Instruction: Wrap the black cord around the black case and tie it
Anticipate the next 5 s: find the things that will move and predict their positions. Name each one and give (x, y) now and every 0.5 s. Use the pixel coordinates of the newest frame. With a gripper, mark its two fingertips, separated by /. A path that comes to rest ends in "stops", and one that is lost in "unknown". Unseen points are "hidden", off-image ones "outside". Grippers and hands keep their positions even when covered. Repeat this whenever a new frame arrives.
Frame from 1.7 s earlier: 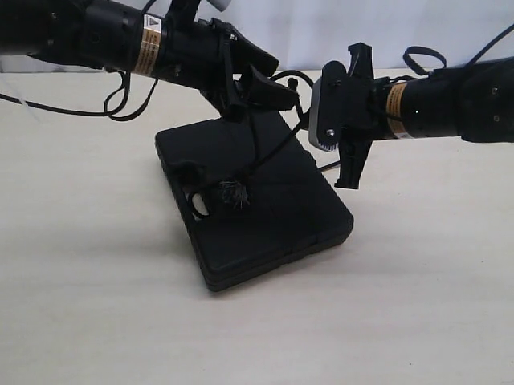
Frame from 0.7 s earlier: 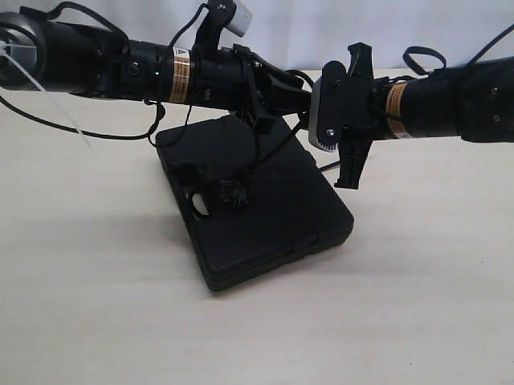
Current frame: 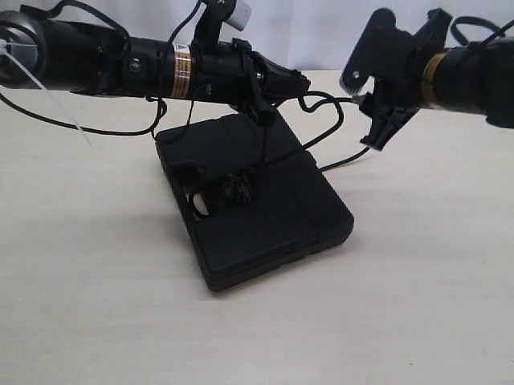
black plastic case: (254, 197) (254, 197) (254, 197) (254, 197) (254, 197) (254, 197) (254, 197) (254, 197) (254, 196) (257, 195) (224, 191)
black cord: (290, 148) (284, 148) (285, 147) (288, 146) (299, 137) (310, 129) (314, 132) (314, 132) (316, 132) (319, 133) (309, 139)
robot's left gripper: (308, 86)/(309, 86) (312, 68)/(312, 68) (313, 68)/(313, 68) (313, 67)/(314, 68) (310, 65)/(319, 76) (215, 69)/(240, 74) outside (69, 89)/(70, 89) (151, 180)/(186, 183) (170, 190)/(204, 192) (183, 195)/(201, 195)
robot's right gripper: (354, 99)/(375, 59) (307, 122)/(318, 93) (295, 107)/(307, 81) (294, 92)/(296, 89) (357, 33)/(360, 31) (390, 18)/(393, 16) outside outside (440, 1)/(444, 0) (440, 1)/(444, 0) (440, 8)/(444, 7)

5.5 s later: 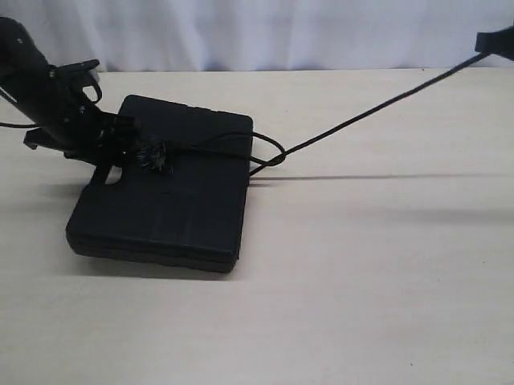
black plastic case: (168, 184) (156, 186) (145, 188) (141, 188) (137, 187) (153, 189) (169, 186) (181, 183) stops
black cord: (291, 149) (280, 149) (269, 149) (265, 150) (265, 149) (287, 157) (297, 159) (302, 159) stops
robot's left gripper: (116, 164)/(127, 163) (84, 181)/(94, 178) (84, 179)/(95, 177) (83, 180)/(94, 177) (81, 177)/(92, 175) (93, 185)/(103, 182) (99, 182)/(109, 178) (117, 154)/(140, 143) (17, 123)/(17, 123) outside outside
robot's right gripper: (505, 34)/(509, 34) (507, 117)/(510, 117) (327, 113)/(351, 89) (258, 154)/(269, 120) (266, 137)/(267, 134) (328, 161)/(330, 158) (334, 158)/(336, 156) (350, 154)/(376, 137) (462, 172)/(466, 170) (497, 140)/(502, 138) outside

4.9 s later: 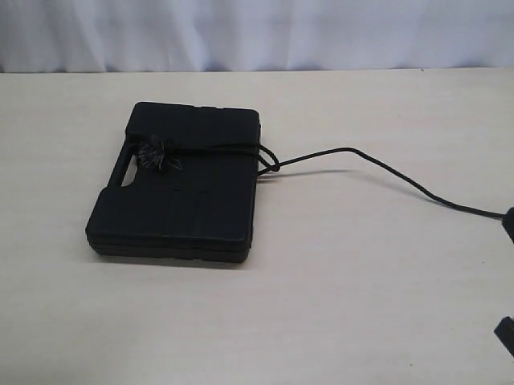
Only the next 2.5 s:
robot's right gripper: (505, 211)/(510, 209) outside outside stops

